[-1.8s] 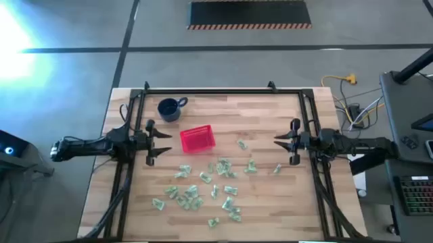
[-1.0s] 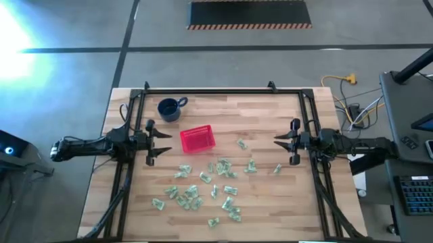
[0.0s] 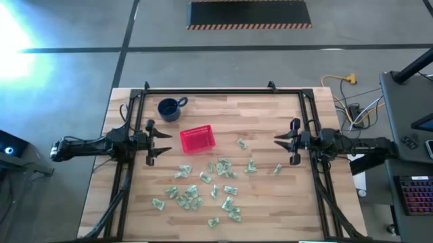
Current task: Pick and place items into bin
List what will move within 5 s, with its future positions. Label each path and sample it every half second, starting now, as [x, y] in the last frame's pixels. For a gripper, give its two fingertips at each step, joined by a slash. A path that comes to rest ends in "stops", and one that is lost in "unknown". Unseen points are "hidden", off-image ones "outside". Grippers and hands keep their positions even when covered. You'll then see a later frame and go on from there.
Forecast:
robot's left gripper: [173, 139]/[172, 148] [173, 139]/[172, 148] [173, 138]/[172, 148] [170, 134]/[170, 143] [169, 131]/[169, 141] [182, 132]/[182, 142] [192, 136]/[192, 146] stops
robot's right gripper: [274, 141]/[274, 138] [276, 139]/[276, 136] [276, 139]/[276, 136] [274, 143]/[274, 140] [268, 140]/[268, 137] [267, 146]/[267, 144] [257, 148]/[257, 145] [245, 146]/[246, 140] [242, 148]/[244, 141] [242, 141]/[242, 141] [242, 143]/[243, 139]

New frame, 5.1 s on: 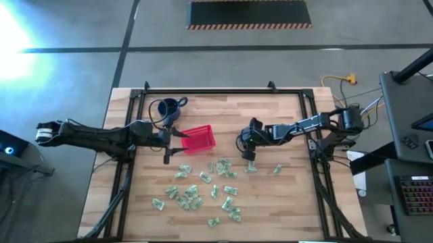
green wrapped candy: [242, 144] [241, 143] [221, 135] [208, 139] [202, 145] stops
green wrapped candy: [185, 169] [185, 169] [185, 169] [185, 169] [185, 169] [185, 169] [185, 169] [185, 169] [185, 169] [184, 169] [191, 146]
robot's left gripper: [189, 137]/[189, 147] [189, 137]/[189, 147] [189, 137]/[189, 147] [189, 137]/[189, 147] [189, 139]/[188, 148] [184, 154]/[183, 161] [181, 162]/[181, 167] [183, 164]/[183, 170] [183, 164]/[182, 168] [181, 168]/[181, 168] [187, 145]/[187, 145]
robot's right gripper: [242, 143]/[243, 139] [242, 143]/[242, 143] [221, 135]/[221, 135] [203, 137]/[203, 137] [206, 140]/[206, 135] [220, 144]/[218, 136] [237, 145]/[237, 138] [247, 143]/[247, 137] [251, 145]/[251, 139] stops

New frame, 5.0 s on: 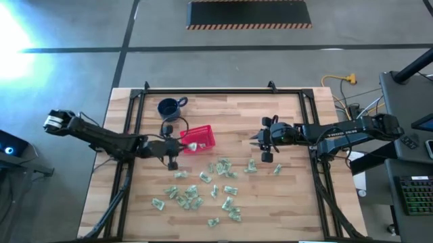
green wrapped candy: [252, 164] [252, 164] [252, 164] [252, 164] [252, 163] [241, 154] [223, 140] [204, 140] stops
robot's left gripper: [187, 145]/[187, 145] [190, 137]/[190, 137] [193, 133]/[195, 140] [192, 132]/[195, 139] [192, 133]/[195, 140] [191, 138]/[192, 145] [187, 163]/[187, 170] [181, 177]/[181, 184] [180, 176]/[179, 183] [178, 174]/[179, 181] [177, 174]/[177, 177]
robot's right gripper: [250, 143]/[250, 140] [250, 144]/[250, 141] [252, 156]/[252, 151] [252, 162]/[251, 158] [251, 161]/[251, 160] [242, 150]/[242, 150] [222, 136]/[222, 135] [204, 133]/[204, 132] [205, 133]/[205, 127] [211, 140]/[210, 133] [224, 148]/[223, 143]

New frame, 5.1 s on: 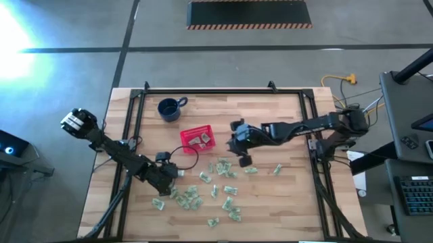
green wrapped candy: [179, 174] [187, 167] [188, 140] [191, 144] stops
green wrapped candy: [277, 169] [277, 169] hidden hidden hidden hidden hidden hidden [261, 159] [248, 143] [230, 137]
robot's left gripper: [177, 174]/[177, 175] [185, 167]/[185, 167] [186, 140]/[186, 140] [188, 138]/[189, 140] [188, 135]/[190, 142] [189, 135]/[191, 141] [189, 135]/[191, 141] [189, 135]/[191, 141] [189, 136]/[191, 143] [190, 153]/[190, 160] [188, 164]/[188, 171]
robot's right gripper: [228, 150]/[227, 145] [248, 155]/[248, 151] [258, 160]/[257, 156] [262, 161]/[262, 157] [276, 169]/[276, 165] [277, 170]/[277, 167] [278, 171]/[278, 166] [278, 170]/[278, 168] [264, 164]/[264, 164] [246, 140]/[246, 140] [231, 137]/[231, 137]

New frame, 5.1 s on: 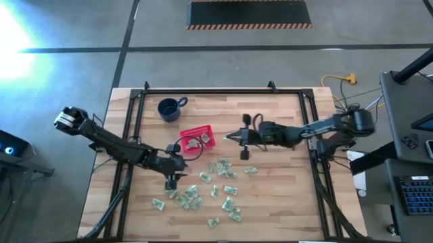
green wrapped candy: [226, 137] [209, 136] [203, 139] stops
green wrapped candy: [174, 194] [174, 194] [174, 194] [174, 194] [174, 194] [173, 193] [185, 164] [191, 144] [195, 137] [198, 140] [198, 140]
robot's left gripper: [188, 167]/[187, 174] [181, 181]/[181, 188] [178, 182]/[178, 189] [176, 189]/[176, 195] [179, 189]/[179, 196] [180, 189]/[180, 189] [189, 162]/[189, 162] [190, 132]/[190, 132] [197, 130]/[197, 130] [199, 132]/[199, 132] [198, 131]/[199, 134]
robot's right gripper: [225, 136]/[225, 136] [206, 133]/[206, 133] [205, 134]/[205, 129] [215, 136]/[215, 131] [217, 137]/[217, 132] [217, 136]/[217, 133] [220, 139]/[220, 135] [222, 142]/[222, 139] [227, 143]/[227, 140] [237, 148]/[236, 145] [241, 157]/[240, 154]

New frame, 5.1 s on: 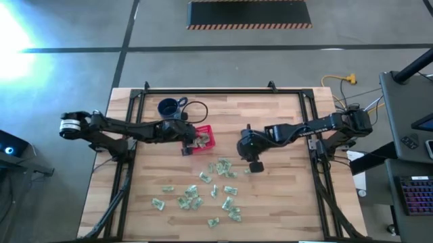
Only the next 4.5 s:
green wrapped candy: [250, 170] [250, 170] [250, 170] [250, 170] [250, 170] [250, 169] [230, 154] [211, 140] [203, 134] [202, 134]
robot's left gripper: [198, 131]/[198, 135] [194, 141]/[195, 147] [193, 147]/[193, 153] [190, 150]/[190, 155] [189, 156]/[189, 161] [188, 159]/[188, 164] [182, 168]/[182, 174] [174, 173]/[175, 179] [173, 176]/[173, 182] [169, 187]/[170, 193]
robot's right gripper: [241, 160]/[241, 157] [251, 172]/[250, 168] [247, 171]/[246, 166] [248, 175]/[246, 169] [249, 172]/[248, 167] [248, 168]/[248, 168] [225, 149]/[225, 149] [206, 137]/[206, 137] [203, 138]/[203, 133] [220, 141]/[219, 134]

